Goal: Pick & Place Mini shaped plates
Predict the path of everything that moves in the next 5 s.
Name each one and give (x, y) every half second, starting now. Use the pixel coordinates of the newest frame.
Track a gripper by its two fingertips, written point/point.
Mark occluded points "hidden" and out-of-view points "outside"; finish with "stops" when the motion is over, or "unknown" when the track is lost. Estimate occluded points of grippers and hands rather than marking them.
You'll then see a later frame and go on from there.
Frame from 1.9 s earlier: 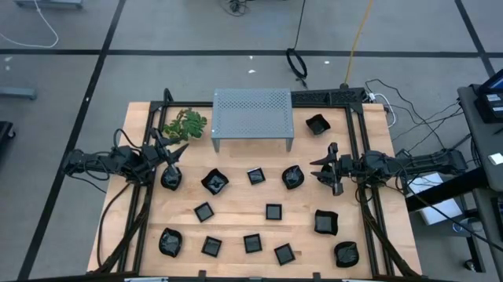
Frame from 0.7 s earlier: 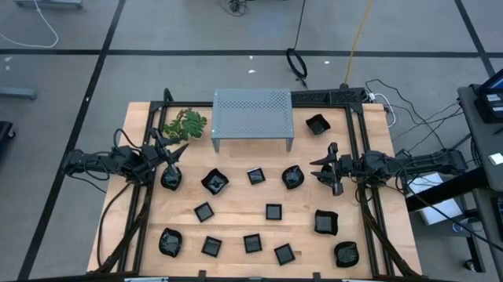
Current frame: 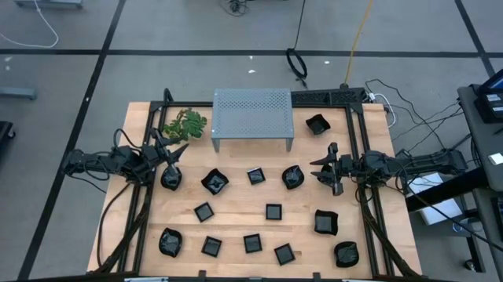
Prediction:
robot's right gripper: (310, 175)/(309, 167) (310, 175)/(309, 167) (310, 175)/(309, 167) (310, 175)/(309, 167) (310, 175)/(309, 167) (316, 169)/(313, 163) (329, 160)/(324, 156) (321, 157)/(318, 151) (304, 172)/(304, 165) (301, 186)/(299, 179) (296, 193)/(293, 187)

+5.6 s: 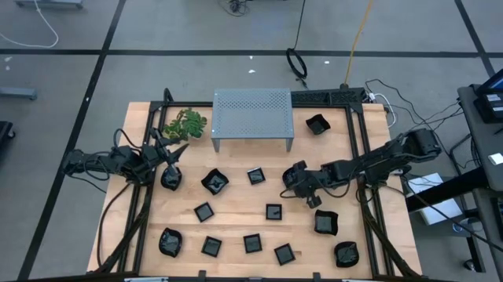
rounded black mini dish: (293, 178) (292, 175) (287, 129) (283, 112) (279, 109) stops
robot's left gripper: (186, 138)/(189, 145) (186, 138)/(189, 145) (186, 138)/(189, 145) (186, 138)/(189, 145) (186, 138)/(189, 145) (186, 138)/(189, 145) (186, 138)/(189, 145) (186, 138)/(189, 145) (186, 138)/(188, 145) (186, 139)/(188, 145) (170, 135)/(170, 142)
robot's right gripper: (294, 186)/(293, 185) (292, 184)/(292, 184) (285, 136)/(285, 136) (278, 114)/(278, 114) (271, 114)/(271, 114) (272, 115)/(273, 113) (273, 113)/(277, 108) (278, 112)/(281, 107) (279, 128)/(280, 123) (281, 142)/(281, 136) (280, 142)/(281, 136)

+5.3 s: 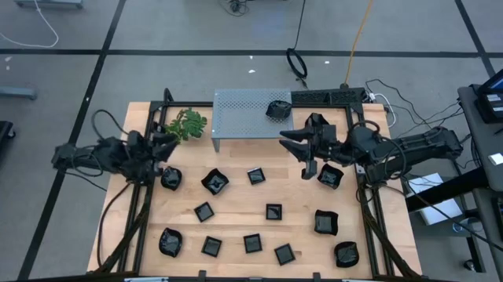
wavy black mini dish: (215, 182) (215, 182) (215, 182) (215, 180) (217, 177) (218, 178) (228, 155) (239, 129) (234, 109) stops
robot's left gripper: (181, 137)/(181, 143) (217, 170)/(216, 177) (212, 187)/(209, 193) (212, 188)/(209, 193) (215, 183)/(212, 188) (216, 187)/(216, 188) (227, 188)/(227, 188) (243, 138)/(243, 138) (237, 119)/(237, 119) (236, 116)/(236, 118) (235, 110)/(235, 116)
robot's right gripper: (281, 139)/(281, 133) (278, 143)/(279, 136) (276, 147)/(277, 141) (276, 149)/(277, 142) (276, 149)/(277, 143) (275, 151)/(276, 145) (275, 151)/(276, 145) (275, 151)/(276, 145) (275, 149)/(276, 142) (275, 136)/(277, 130) (276, 133)/(277, 127)

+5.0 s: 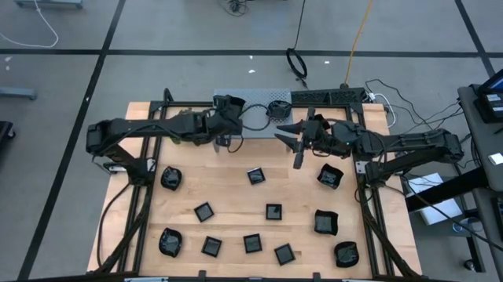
small square black dish: (256, 176) (256, 176) (256, 176) (257, 177) (258, 176) (257, 172) (258, 171) (259, 169) (257, 167) (258, 147) (260, 128)
robot's left gripper: (235, 110)/(235, 116) (234, 114)/(237, 121) (223, 122)/(226, 129) stops
robot's right gripper: (276, 133)/(277, 127) (265, 143)/(268, 138) (254, 170)/(254, 165) (257, 189)/(256, 184) (257, 187)/(256, 183) (257, 183)/(256, 178) (260, 179)/(260, 174) (262, 175)/(262, 174) (258, 174)/(258, 173) (263, 151)/(263, 151) (265, 128)/(265, 128)

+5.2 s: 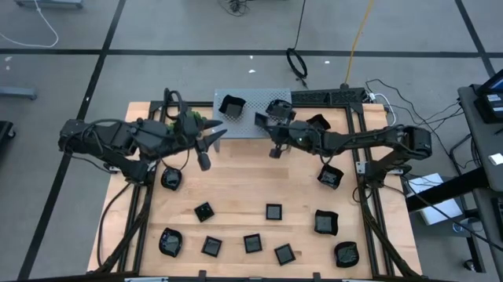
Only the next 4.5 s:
robot's left gripper: (224, 120)/(227, 128) (223, 113)/(227, 120) (223, 113)/(227, 120) (221, 122)/(224, 128) (190, 173)/(192, 179) (171, 178)/(171, 184) (171, 184)/(171, 190) (180, 181)/(184, 185) (178, 180)/(183, 182) (178, 178)/(182, 180)
robot's right gripper: (264, 127)/(264, 127) (261, 128)/(262, 127) (261, 128)/(261, 127) (258, 129)/(261, 123) (276, 123)/(280, 116) (280, 125)/(283, 119) stops

